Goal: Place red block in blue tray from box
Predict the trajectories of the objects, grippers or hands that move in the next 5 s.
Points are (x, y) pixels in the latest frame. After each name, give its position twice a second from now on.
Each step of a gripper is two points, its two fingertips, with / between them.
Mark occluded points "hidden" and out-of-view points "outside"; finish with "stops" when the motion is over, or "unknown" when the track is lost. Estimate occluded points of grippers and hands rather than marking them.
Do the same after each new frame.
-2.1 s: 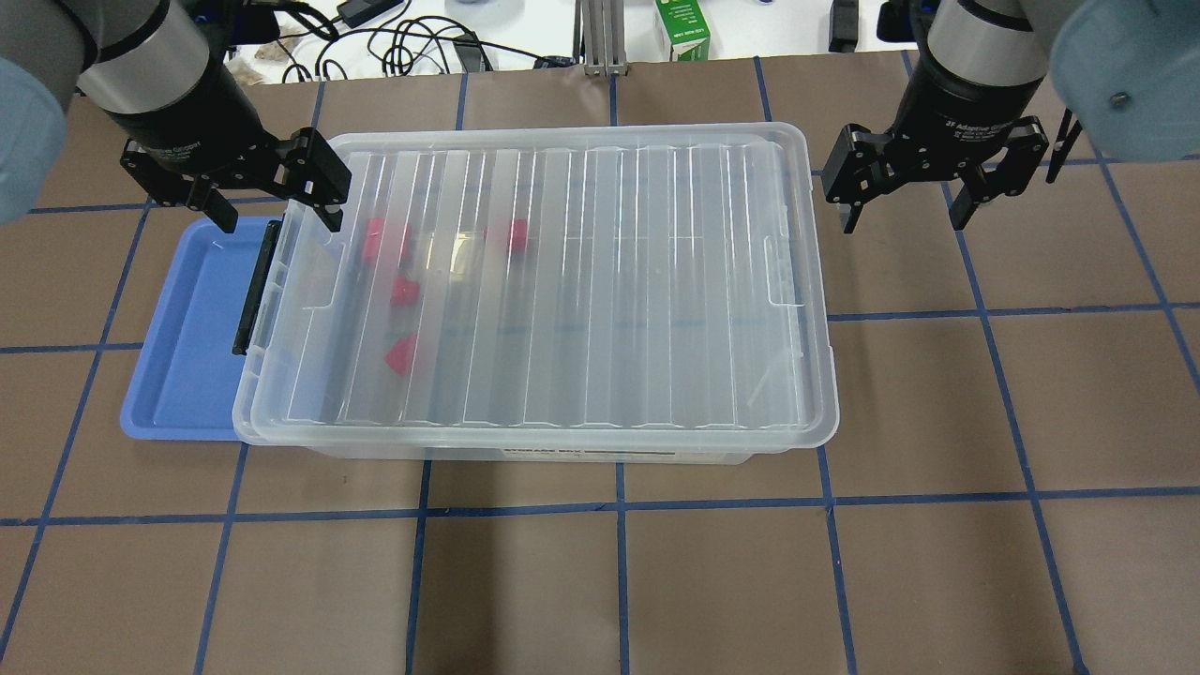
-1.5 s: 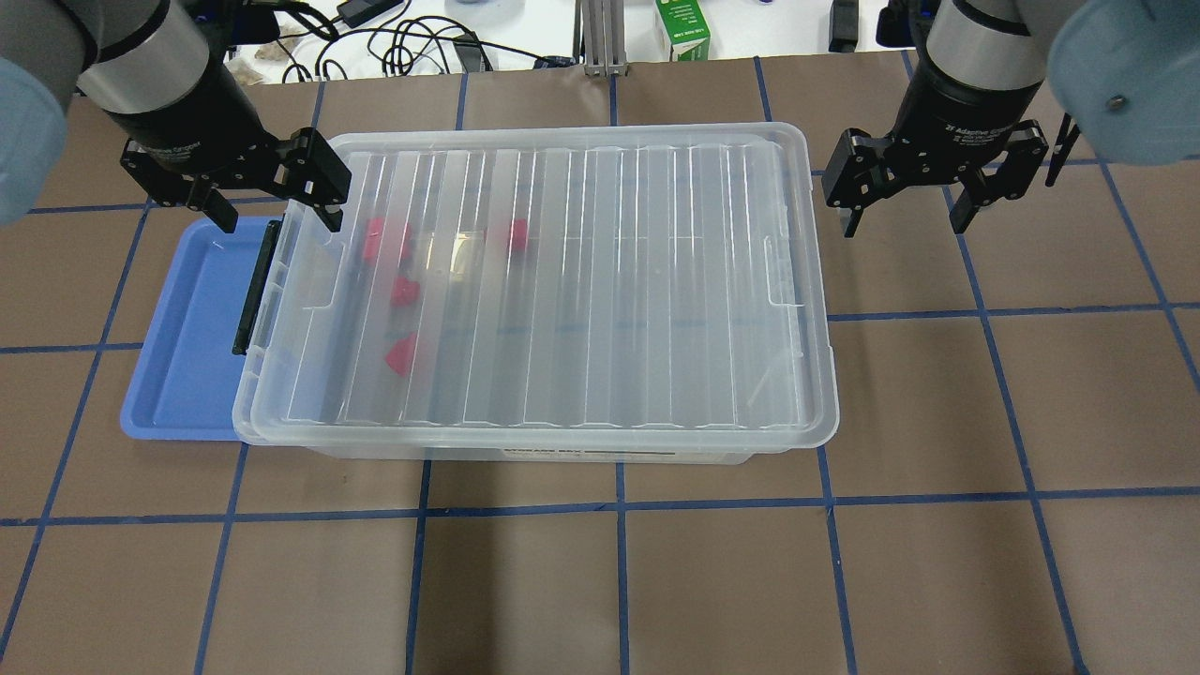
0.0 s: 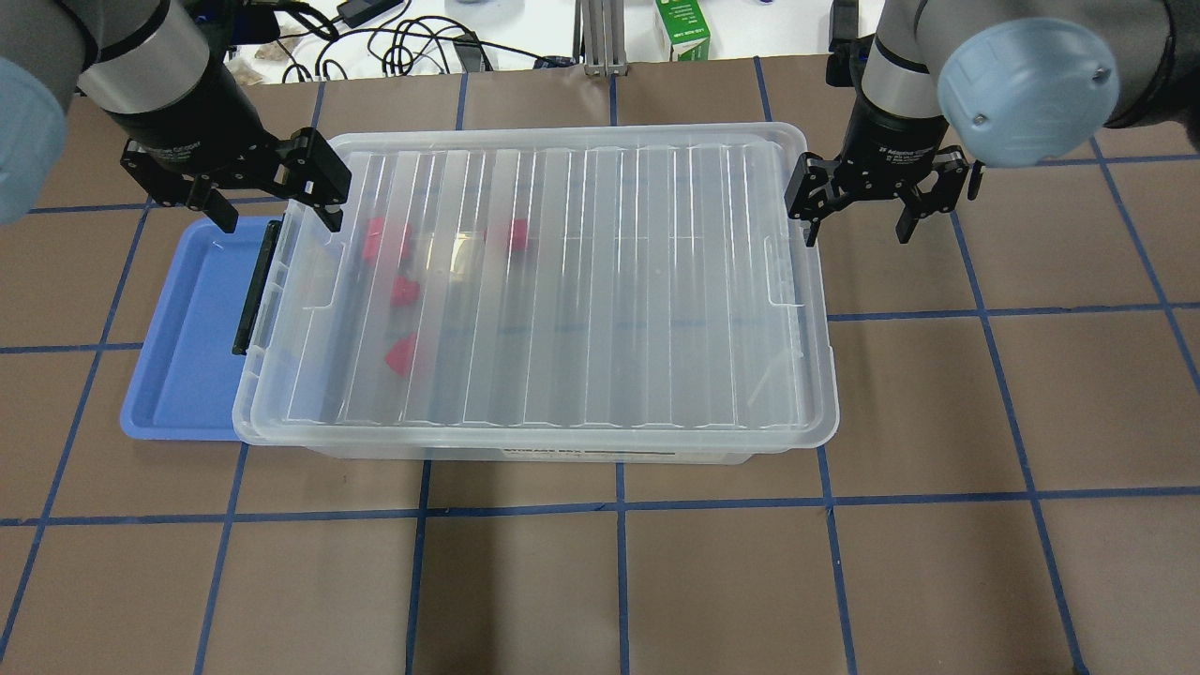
clear plastic box lid: (544, 287) (544, 287) (545, 287) (584, 283) (625, 281) (658, 280) (683, 279) (705, 278) (726, 278) stops
robot's right gripper: (812, 243)/(897, 239) (805, 251)/(886, 248) (806, 255)/(887, 252) (829, 250)/(910, 247) (878, 241)/(959, 241) (908, 235)/(991, 236) (935, 235)/(1020, 234) (956, 233)/(1041, 230) (977, 233)/(1063, 229) (980, 232)/(1066, 228) (981, 223)/(1068, 219)

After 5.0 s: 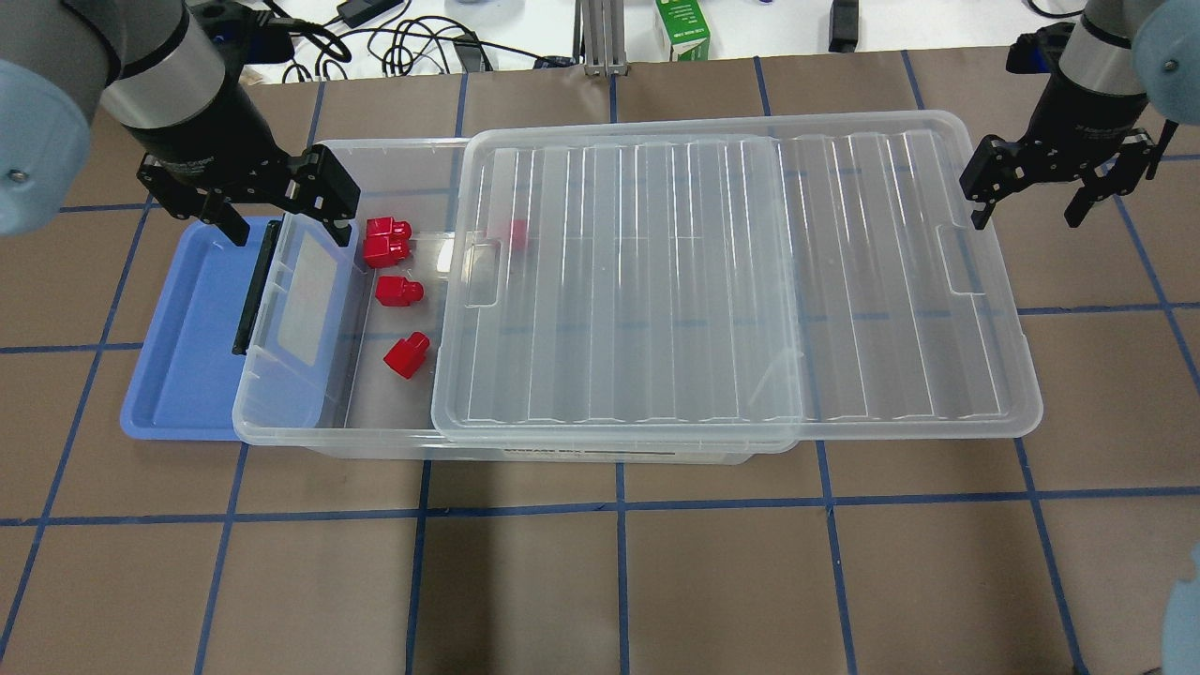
robot's left gripper: (249, 238)/(343, 238) (305, 289)/(387, 293) (344, 325)/(415, 335) (351, 330)/(420, 341) (359, 343)/(425, 354) (368, 352)/(432, 360) (376, 359)/(439, 366) (374, 365)/(438, 367) (377, 373)/(440, 370) (382, 374)/(440, 371) (400, 372)/(426, 371)
robot's right gripper: (981, 223)/(1068, 220) (999, 202)/(1097, 198) (975, 212)/(1081, 213) (886, 225)/(990, 225) (883, 219)/(988, 220) (887, 220)/(994, 223) (889, 222)/(998, 225) stops

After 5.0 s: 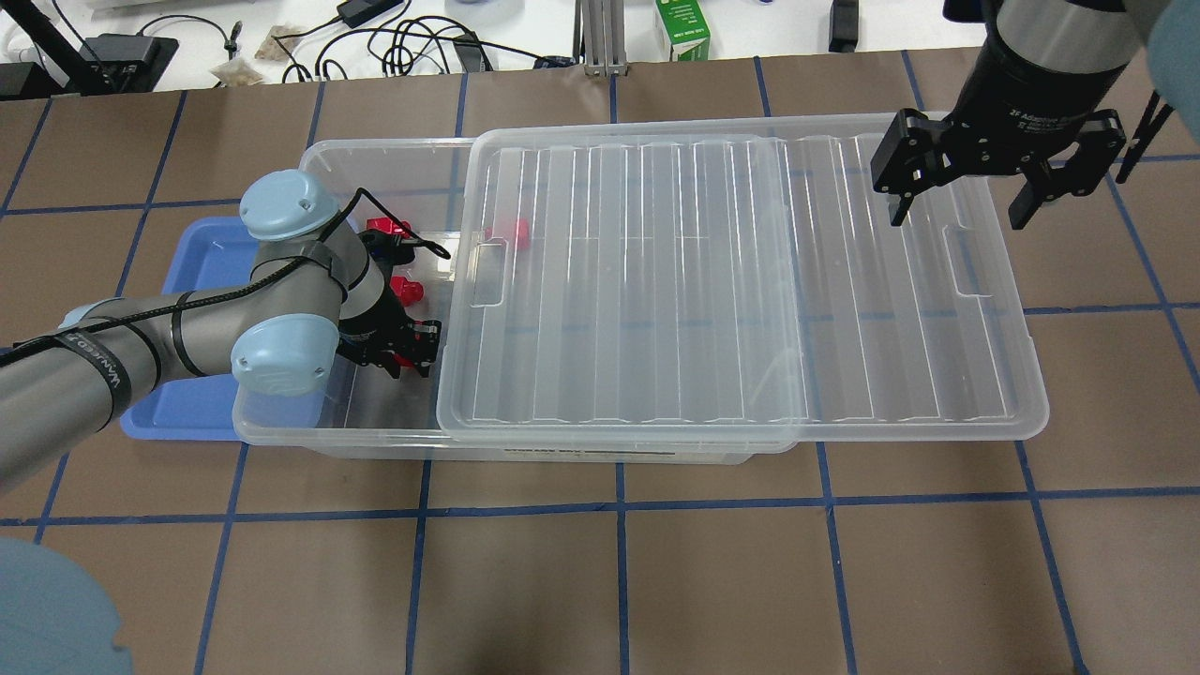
red block: (407, 351) (404, 339) (387, 310) (334, 262) (256, 238) (196, 253) (201, 286) (220, 305) (225, 322) stops
robot's left gripper: (400, 372)/(426, 371) (401, 364)/(423, 362) (384, 335)/(408, 333) (344, 291)/(370, 290) (232, 252)/(259, 251) (154, 283)/(177, 283) (187, 317)/(208, 317) (205, 334)/(225, 334) (176, 318)/(224, 319) (129, 254)/(200, 253) (224, 197)/(313, 197)
robot's right gripper: (895, 223)/(1005, 225) (895, 223)/(1006, 225) (895, 223)/(1006, 225) (896, 223)/(1006, 225) (896, 223)/(1007, 225) (896, 223)/(1007, 225) (896, 223)/(1007, 225) (896, 224)/(1006, 225) (895, 228)/(1005, 230) (901, 229)/(1011, 230) (956, 228)/(1065, 233)

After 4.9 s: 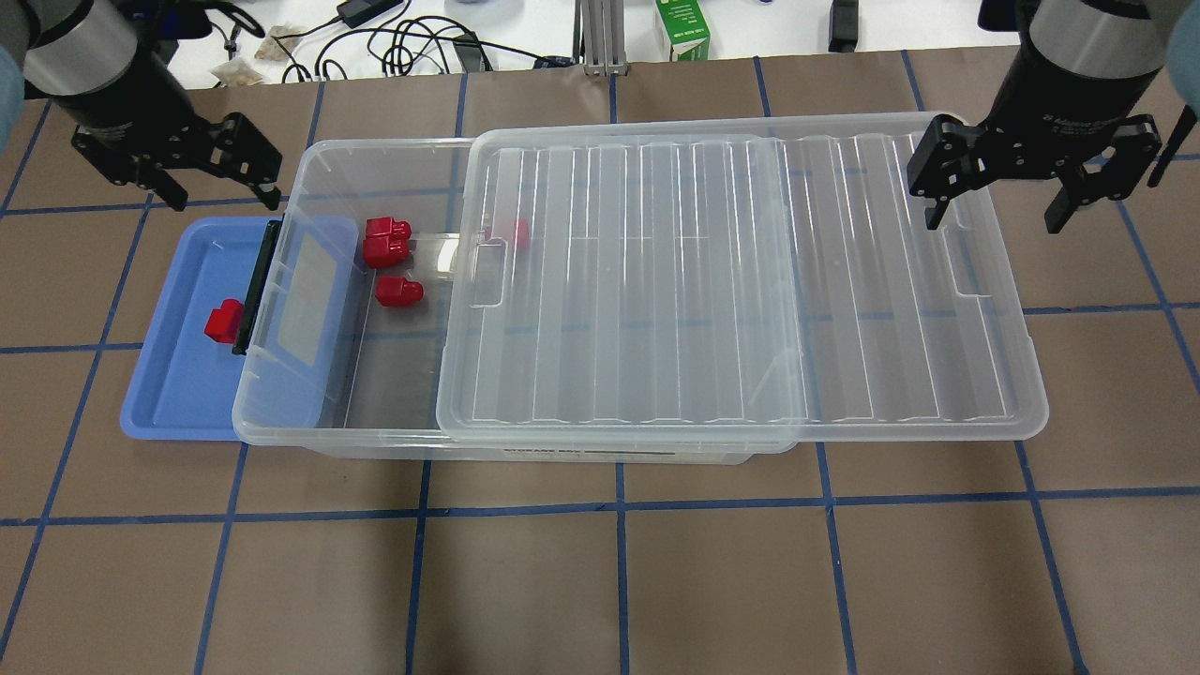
clear plastic box lid: (739, 279) (739, 279) (739, 279) (739, 279) (735, 279) (716, 281) (666, 282) (623, 284) (590, 285) (569, 287) (549, 288)
robot's left gripper: (187, 206)/(273, 204) (261, 198)/(356, 206) (246, 194)/(342, 194) (242, 217)/(338, 207) stops
robot's right gripper: (933, 226)/(1043, 229) (1024, 226)/(1128, 231) (1050, 238)/(1143, 237) (1029, 262)/(1116, 262) (1017, 268)/(1103, 267) (987, 268)/(1070, 265) (937, 271)/(1018, 269) (896, 270)/(977, 268) (862, 274)/(942, 271) (841, 279)/(921, 274) (829, 282)/(909, 276)

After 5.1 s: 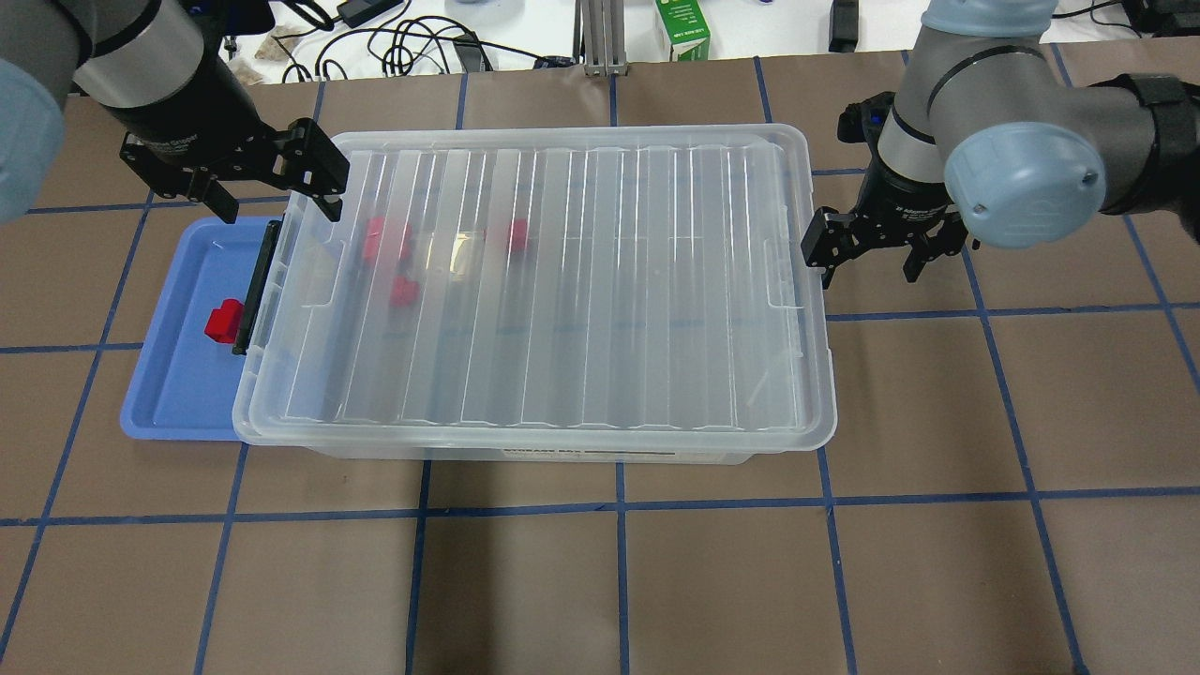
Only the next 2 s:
robot's right gripper: (827, 283)/(906, 276) (830, 255)/(913, 247) (855, 230)/(951, 223) (865, 243)/(967, 241) (857, 252)/(958, 252)

